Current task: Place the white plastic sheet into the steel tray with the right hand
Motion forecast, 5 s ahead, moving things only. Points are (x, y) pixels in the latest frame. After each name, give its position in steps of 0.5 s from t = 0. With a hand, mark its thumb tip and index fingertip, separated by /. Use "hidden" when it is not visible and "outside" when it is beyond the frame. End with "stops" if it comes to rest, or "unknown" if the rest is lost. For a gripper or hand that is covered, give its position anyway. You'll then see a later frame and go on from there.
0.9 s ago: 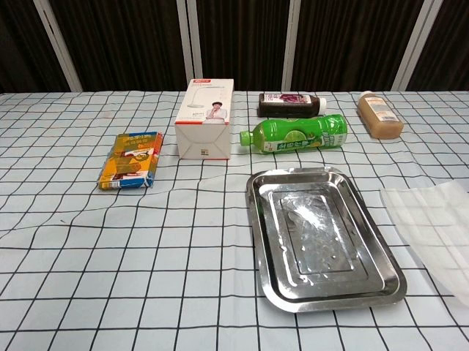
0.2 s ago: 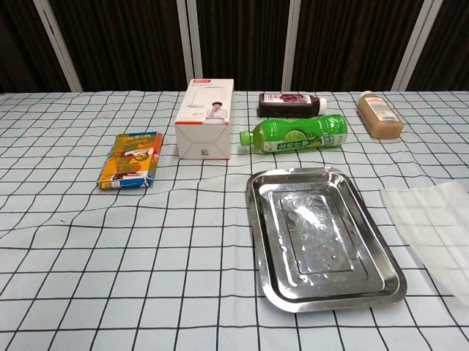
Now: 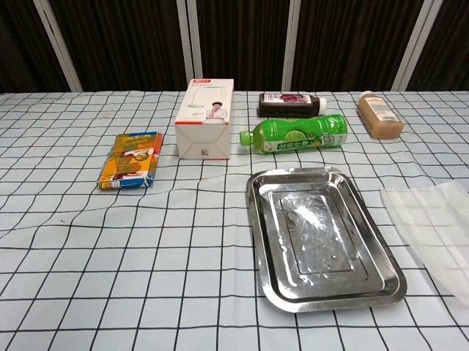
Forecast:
white plastic sheet: (456, 238) (456, 238) (456, 238) (456, 238) (456, 238) (456, 238) (455, 238) (451, 235) (444, 230) (438, 223) (441, 209)

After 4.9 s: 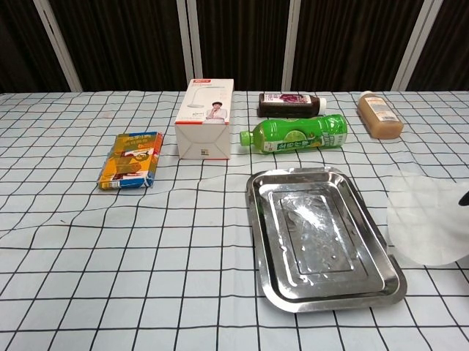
white plastic sheet: (442, 216) (438, 181) (393, 179) (360, 216) (357, 228) (352, 228) (324, 227) (307, 232) (309, 230) (318, 230) (318, 233)
right robot hand: outside outside (429, 133)/(427, 129) (414, 181)/(411, 177) (410, 237)/(407, 233) (397, 257)/(394, 252) (360, 254)/(356, 250) (348, 253)/(345, 248) (353, 251)/(350, 246) (369, 246)/(366, 242) (378, 245)/(362, 202)

